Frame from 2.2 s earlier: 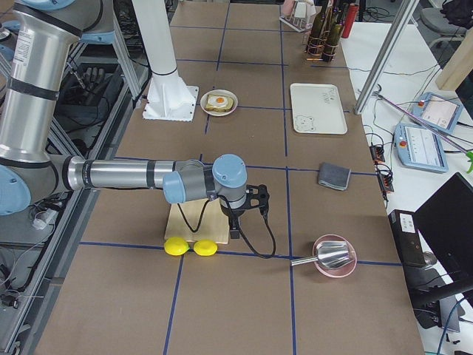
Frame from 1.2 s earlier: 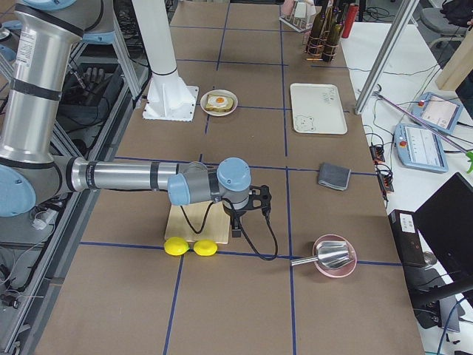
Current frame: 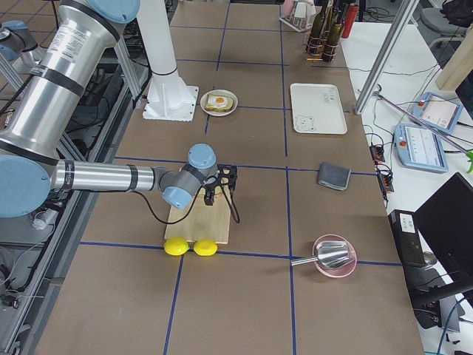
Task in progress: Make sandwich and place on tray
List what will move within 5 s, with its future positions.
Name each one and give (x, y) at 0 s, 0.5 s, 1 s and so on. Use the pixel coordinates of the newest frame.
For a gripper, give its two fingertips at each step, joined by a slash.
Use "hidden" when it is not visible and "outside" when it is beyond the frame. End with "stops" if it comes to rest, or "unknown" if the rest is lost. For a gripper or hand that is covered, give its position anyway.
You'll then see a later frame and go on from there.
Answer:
plain bread slice: (209, 192) (209, 192) (209, 192) (209, 192) (209, 189) (211, 173) (219, 126) (224, 95) (221, 96) stops
robot's right gripper: (213, 181)/(210, 201) (210, 184)/(208, 203) (208, 186)/(206, 203) (207, 190)/(205, 199) (206, 190)/(206, 192) (212, 166)/(212, 167) (223, 120)/(223, 121) (220, 99)/(220, 100) (216, 100)/(216, 101) stops

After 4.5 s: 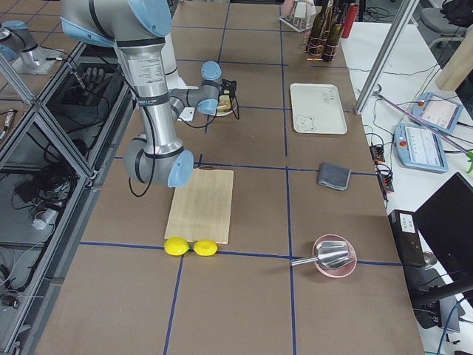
robot's left gripper: outside outside (266, 2)/(260, 3) (253, 31)/(250, 30) (237, 57)/(235, 58) (230, 76)/(229, 79) (228, 82)/(227, 86) (224, 87)/(223, 90) (223, 89)/(222, 91) (219, 90)/(219, 92) (218, 92)/(217, 92)
robot's right gripper: (217, 100)/(217, 101) (218, 100)/(217, 103) (220, 93)/(217, 110) (230, 104)/(224, 121) (237, 109)/(230, 126) stops

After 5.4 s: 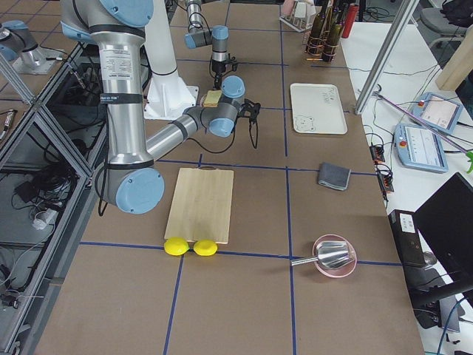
plain bread slice: (219, 98) (231, 98) (243, 98) (265, 96) (302, 92) (317, 93) (320, 95) stops
round white plate: (219, 103) (232, 104) (244, 105) (266, 104) (302, 99) (316, 99) (318, 101) stops
bread slice with fried egg: (219, 102) (232, 103) (244, 104) (266, 102) (302, 98) (316, 98) (318, 100) stops
robot's left gripper: (218, 92)/(217, 93) (217, 92)/(216, 92) (227, 90)/(227, 90) (251, 96)/(251, 96) (290, 91)/(290, 91) (302, 92)/(302, 92) (302, 94)/(303, 94) (295, 88)/(300, 88) (271, 64)/(273, 65) (264, 31)/(263, 32) (271, 1)/(269, 3)
robot's right gripper: (238, 112)/(232, 129) (238, 114)/(231, 131) (235, 122)/(227, 139) (235, 133)/(225, 150) (233, 134)/(223, 151) (232, 132)/(222, 149) (231, 132)/(222, 149) (233, 133)/(224, 150) (236, 154)/(230, 174) (238, 189)/(236, 213) (242, 200)/(244, 226)

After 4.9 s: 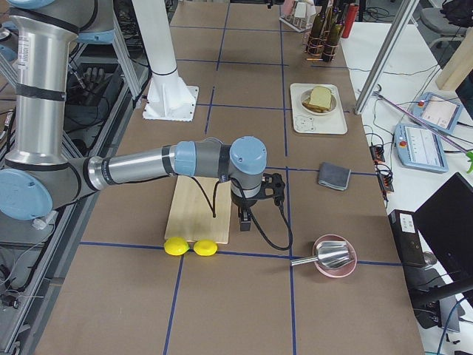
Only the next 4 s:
robot's left gripper: (270, 5)/(268, 7) outside outside outside outside outside outside outside outside
robot's right gripper: (242, 200)/(243, 226) (242, 201)/(243, 227) (238, 203)/(238, 229) (238, 200)/(239, 225) (236, 201)/(237, 226) (234, 204)/(234, 228) (235, 205)/(235, 230) (239, 202)/(240, 227) (241, 204)/(242, 228)

